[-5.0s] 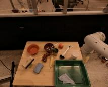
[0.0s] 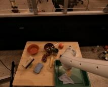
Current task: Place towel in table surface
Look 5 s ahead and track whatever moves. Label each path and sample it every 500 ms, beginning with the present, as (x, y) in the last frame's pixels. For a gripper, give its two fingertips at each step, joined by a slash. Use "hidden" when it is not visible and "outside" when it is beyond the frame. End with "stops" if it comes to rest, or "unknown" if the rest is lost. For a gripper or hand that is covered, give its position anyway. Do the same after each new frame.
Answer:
robot's right gripper: (69, 76)/(62, 65) (67, 77)/(60, 65) (67, 79)/(62, 66) (68, 82)/(64, 68) (67, 83)/(65, 69) (68, 84)/(65, 70) (67, 82)/(65, 71) (67, 83)/(65, 70) (67, 81)/(66, 71) (68, 80)/(67, 71) (69, 80)/(68, 71)

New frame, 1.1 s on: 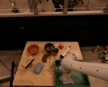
robot's right gripper: (67, 80)/(63, 66) (68, 82)/(65, 68) (67, 83)/(65, 69) (67, 84)/(65, 70) (67, 81)/(65, 72) (67, 83)/(65, 70) (67, 81)/(66, 71) (68, 80)/(67, 71) (69, 81)/(68, 70) (70, 79)/(69, 70) (70, 81)/(69, 68)

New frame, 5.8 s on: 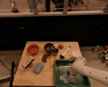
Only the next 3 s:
gray cloth towel: (66, 78) (66, 78) (66, 77) (65, 76) (65, 75) (65, 74) (65, 73)
robot's right gripper: (71, 80)/(70, 69) (71, 84)/(69, 70) (69, 81)/(68, 72) (69, 77)/(68, 75) (70, 75)/(69, 75) (70, 76)/(69, 73) (70, 76)/(69, 71)

